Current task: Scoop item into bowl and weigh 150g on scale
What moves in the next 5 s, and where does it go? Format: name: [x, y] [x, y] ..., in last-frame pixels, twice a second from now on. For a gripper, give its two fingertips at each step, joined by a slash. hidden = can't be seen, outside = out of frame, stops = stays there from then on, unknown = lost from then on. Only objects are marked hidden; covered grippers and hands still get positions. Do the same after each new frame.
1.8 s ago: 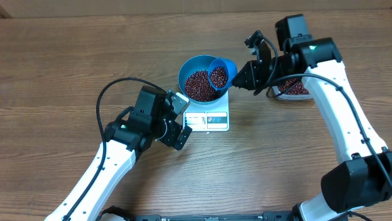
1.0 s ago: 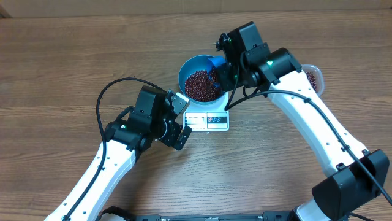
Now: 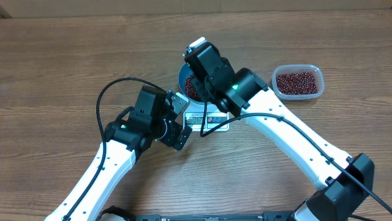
blue measuring scoop: hidden hidden [315, 55] [306, 81] [305, 81] [303, 80] [306, 67] [287, 56] [250, 54] [236, 55] [228, 56]
robot's right gripper: [209, 73]/[209, 73] [208, 73]/[208, 73] [314, 59]/[314, 59] [307, 82]/[307, 82] [296, 84]/[296, 84] [298, 85]/[298, 85] [310, 78]/[310, 78] [297, 60]/[297, 60] [253, 60]/[253, 60] [237, 61]/[237, 61] [227, 66]/[227, 66]

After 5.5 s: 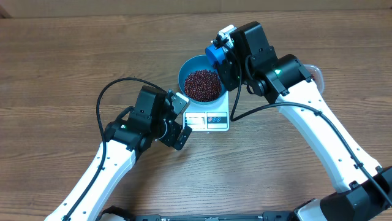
blue measuring scoop: [221, 58] [220, 58] [220, 58] [226, 56] [235, 52] [254, 49] [288, 58] [316, 66] hidden hidden [309, 72]
robot's right gripper: [225, 67]/[225, 67] [226, 67]/[226, 67] [225, 67]/[225, 67] [223, 67]/[223, 67] [243, 57]/[243, 57] [266, 51]/[266, 51] [308, 58]/[308, 58] [321, 71]/[321, 71] [315, 72]/[315, 72] [312, 72]/[312, 72] [317, 73]/[317, 73]

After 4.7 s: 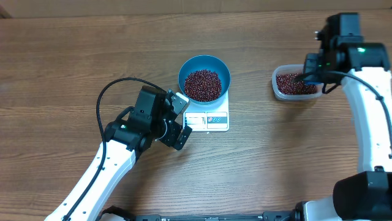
blue measuring scoop: [315, 71] [306, 73] [290, 87] [288, 111] [287, 119] [286, 119] [287, 119] [288, 122] [290, 125] stops
robot's right gripper: [315, 73]/[315, 73] [310, 77]/[310, 77] [301, 90]/[301, 90] [295, 111]/[295, 111] [293, 119]/[293, 119] [294, 119]/[294, 119] [293, 120]/[300, 125] [300, 121]/[314, 131] [313, 112]/[335, 127] [312, 86]/[338, 98] [299, 86]/[333, 93]

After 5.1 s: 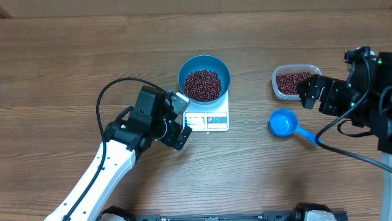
robot's left gripper: [165, 115]/[189, 132] [165, 115]/[189, 132] [165, 114]/[189, 131] [165, 114]/[189, 131] [165, 114]/[189, 131] [165, 114]/[189, 131] [164, 113]/[189, 130] [127, 97]/[159, 110] [113, 121]/[146, 127] [110, 127]/[143, 131] [110, 127]/[143, 131]
robot's right gripper: [299, 87]/[334, 94] [298, 83]/[333, 87] [285, 97]/[320, 90] [277, 121]/[310, 114] [274, 127]/[306, 120] stops

